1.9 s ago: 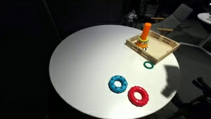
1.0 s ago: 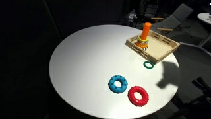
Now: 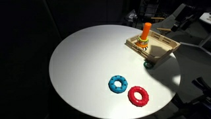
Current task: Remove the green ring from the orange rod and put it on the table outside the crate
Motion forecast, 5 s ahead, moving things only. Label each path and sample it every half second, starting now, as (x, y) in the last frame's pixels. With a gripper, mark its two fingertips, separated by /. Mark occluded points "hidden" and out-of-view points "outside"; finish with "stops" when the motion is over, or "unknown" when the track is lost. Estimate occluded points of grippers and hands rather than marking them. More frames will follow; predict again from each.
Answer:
lime green ring: (143, 40) (143, 40) (143, 40) (143, 40) (143, 40) (143, 40) (143, 40) (143, 40) (143, 38) (143, 37) (143, 35)
gripper: (183, 30)/(173, 32) (180, 31)/(171, 32) (172, 34)/(162, 36) (163, 37)/(154, 39) (156, 37)/(147, 40) (150, 37)/(141, 41) (149, 37)/(140, 41) (150, 36)/(141, 40) (149, 37)/(140, 40) (146, 37)/(140, 40) (147, 35)/(140, 38)

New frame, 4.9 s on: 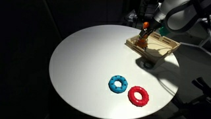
lime green ring: (143, 36) (146, 28) (148, 20) (150, 29) (155, 42) (161, 53) (163, 61) (163, 65) (163, 68) (162, 70) (162, 70)
gripper: (147, 36)/(140, 38) (150, 28)/(142, 30) (152, 20)/(145, 22) (152, 28)/(144, 29) (158, 43)/(152, 44) (165, 55)/(159, 57) (167, 62)/(161, 64) (166, 66)/(160, 69) (168, 69)/(161, 73) (170, 69)/(163, 74) (172, 63)/(166, 67)

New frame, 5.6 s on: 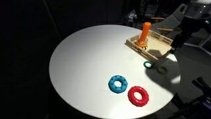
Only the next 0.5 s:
gripper: (179, 48)/(171, 53) (182, 37)/(174, 43)

